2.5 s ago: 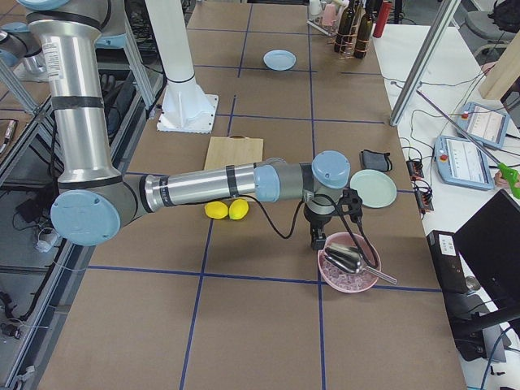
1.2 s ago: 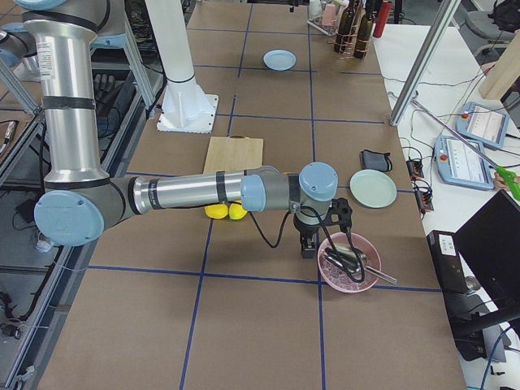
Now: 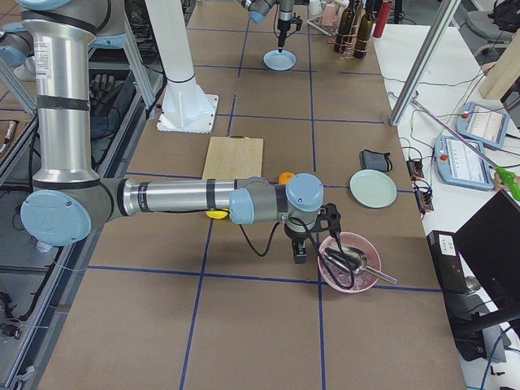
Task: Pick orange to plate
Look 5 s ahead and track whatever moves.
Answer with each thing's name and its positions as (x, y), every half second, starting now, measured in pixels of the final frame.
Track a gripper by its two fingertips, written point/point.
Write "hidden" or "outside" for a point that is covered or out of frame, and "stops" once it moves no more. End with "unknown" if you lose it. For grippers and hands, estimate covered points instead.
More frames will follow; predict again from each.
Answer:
light blue plate: (279, 60) (283, 63) (286, 66) (289, 71) (286, 92) (283, 112) (282, 116) stops
robot's left gripper: (281, 47)/(279, 53) (280, 52)/(279, 55) (282, 57)/(282, 57) (288, 70)/(288, 70) (283, 99)/(283, 99) (279, 104)/(279, 105) (279, 103)/(279, 105) (280, 99)/(281, 103) stops
robot's right gripper: (294, 229)/(298, 257) (293, 230)/(297, 257) (294, 229)/(297, 256) (294, 227)/(298, 254) (294, 225)/(297, 252) (292, 220)/(297, 247) (292, 207)/(298, 232) (295, 168)/(294, 190) (290, 160)/(287, 179) (288, 166)/(286, 183) (285, 170)/(283, 186)

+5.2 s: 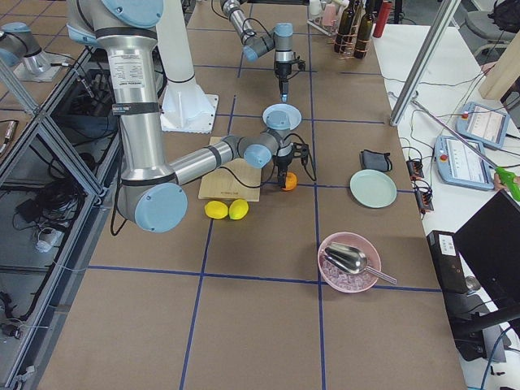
orange: (288, 181) (288, 181) (288, 176) (287, 156) (287, 137) (286, 123) (282, 117) (281, 115) (282, 115) hidden hidden
robot's left gripper: (281, 99)/(283, 103) (281, 98)/(283, 101) (282, 84)/(284, 87) (283, 61)/(282, 64) (287, 38)/(284, 42) (291, 22)/(285, 27) stops
robot's right gripper: (285, 171)/(283, 187) (288, 173)/(287, 189) (290, 176)/(288, 190) (293, 163)/(292, 177) (291, 125)/(288, 138) (282, 110)/(278, 122) (283, 110)/(279, 122) (285, 112)/(281, 124) (284, 111)/(281, 123) (287, 102)/(282, 118) (303, 110)/(298, 129)

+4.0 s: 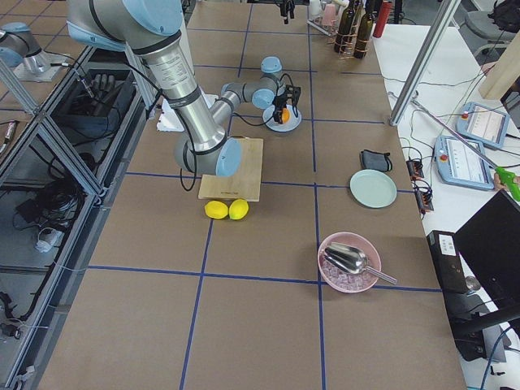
robot's left gripper: (291, 21)/(285, 25) (291, 20)/(285, 25) (292, 18)/(286, 24) outside/(293, 4) outside outside outside outside outside outside outside
robot's right gripper: (284, 111)/(281, 123) (288, 102)/(283, 117) (304, 113)/(300, 132) (309, 171)/(312, 192) (299, 205)/(305, 229) (299, 204)/(304, 229) (299, 204)/(305, 228) (296, 201)/(301, 226) (293, 206)/(296, 232) (294, 218)/(299, 245) (295, 223)/(300, 250)

